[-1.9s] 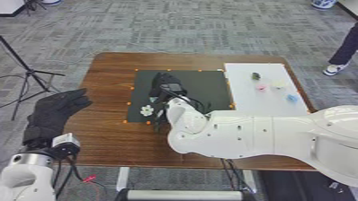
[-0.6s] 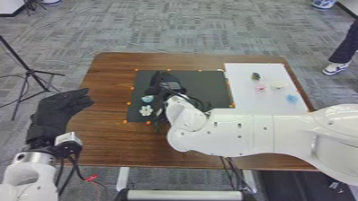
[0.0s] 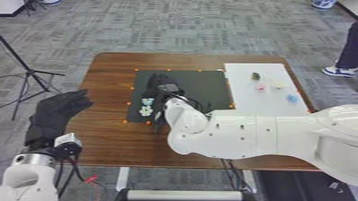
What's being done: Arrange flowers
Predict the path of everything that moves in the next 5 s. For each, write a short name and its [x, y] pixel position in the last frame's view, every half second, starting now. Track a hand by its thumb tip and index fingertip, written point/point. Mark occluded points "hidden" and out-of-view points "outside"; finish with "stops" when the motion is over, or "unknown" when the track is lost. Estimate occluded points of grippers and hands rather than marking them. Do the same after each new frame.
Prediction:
left hand: [86, 91]/[92, 103] [84, 99]/[89, 111] [81, 106]/[87, 118] [81, 104]/[87, 116] [82, 104]/[88, 117] [83, 105]/[88, 117] [83, 104]/[89, 116] [84, 103]/[90, 115] [85, 102]/[91, 115] [85, 100]/[91, 112] [83, 97]/[91, 109]
right hand: [153, 104]/[143, 95] [173, 100]/[163, 92] [194, 97]/[182, 89] [235, 91]/[224, 84] [266, 91]/[256, 84] [286, 94]/[277, 87] [290, 98]/[282, 91] [291, 101]/[285, 96] [291, 102]/[285, 98] [291, 102]/[287, 99] [290, 106]/[286, 102]

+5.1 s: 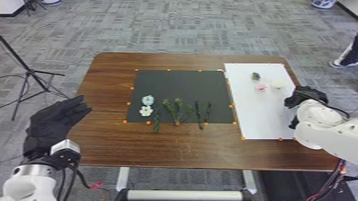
blue flower: hidden hidden hidden hidden hidden [188, 85] hidden hidden [168, 91] [168, 98] [169, 101]
left hand: [83, 97]/[91, 109] [86, 97]/[93, 109] [86, 100]/[92, 112] [86, 104]/[92, 116] [87, 104]/[93, 116] [88, 100]/[94, 113] [90, 99]/[95, 111] stops
right hand: [289, 107]/[285, 103] [288, 109]/[287, 104] [268, 103]/[267, 97] [244, 95]/[242, 88] [218, 93]/[215, 85] [191, 93]/[187, 85] [180, 95]/[177, 88] [170, 97]/[167, 90] [171, 97]/[167, 90] [170, 102]/[167, 96] [171, 103]/[165, 95]

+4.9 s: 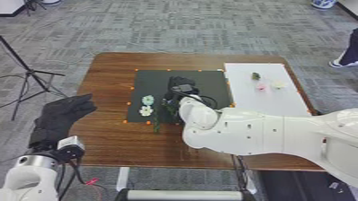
pink flower: [261, 88] [261, 88] hidden hidden hidden [261, 88] hidden hidden [251, 88] [242, 84] [214, 84]
left hand: [91, 95]/[96, 108] [86, 105]/[91, 117] [83, 105]/[88, 117] [85, 105]/[91, 117] [86, 103]/[91, 116] [87, 102]/[92, 114] [87, 101]/[93, 113] [87, 99]/[93, 111] [88, 100]/[95, 112] stops
right hand: [171, 104]/[166, 97] [173, 95]/[165, 88] [205, 77]/[198, 73] [248, 77]/[243, 73] [255, 84]/[250, 80] [262, 91]/[258, 87] [259, 93]/[256, 88] [253, 94]/[251, 89] [250, 98]/[248, 90] [245, 95]/[243, 88] [221, 97]/[218, 88]

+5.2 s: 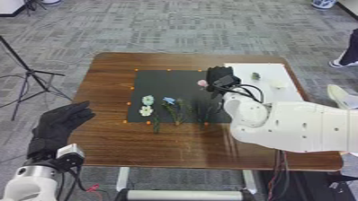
pink flower: [202, 83] [181, 99] [180, 101] [182, 102] [184, 102] stops
right hand: [212, 98]/[208, 88] [191, 109]/[187, 102] [189, 110]/[185, 103] [194, 107]/[190, 99] [216, 99]/[211, 92] [238, 92]/[233, 85] [260, 84]/[254, 78] [266, 86]/[261, 80] [271, 88]/[269, 82] [274, 93]/[274, 87] [274, 97]/[274, 90]

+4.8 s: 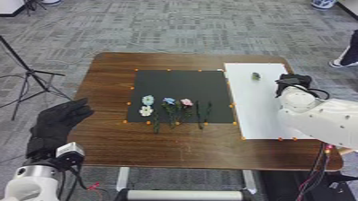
cream ruffled flower: [278, 85] hidden hidden hidden [218, 89] [210, 97] [207, 100] stops
right hand: [276, 97]/[277, 90] [270, 97]/[270, 90] [259, 92]/[258, 85] [239, 88]/[236, 80] [219, 95]/[215, 87] [210, 102]/[206, 94] [209, 104]/[202, 96] [213, 100]/[205, 93] [226, 89]/[219, 83] [244, 73]/[238, 69] [252, 78]/[247, 78]

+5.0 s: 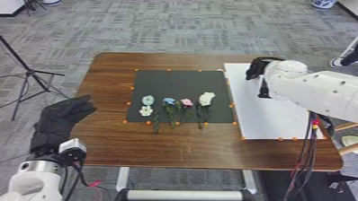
right hand: [252, 78]/[247, 78] [254, 80]/[248, 80] [253, 84]/[247, 84] [255, 85]/[250, 82] [253, 84]/[247, 80] [251, 81]/[245, 80] [252, 83]/[247, 81] [254, 87]/[249, 84] [256, 92]/[252, 87] [255, 93]/[253, 88] [255, 95]/[255, 89]

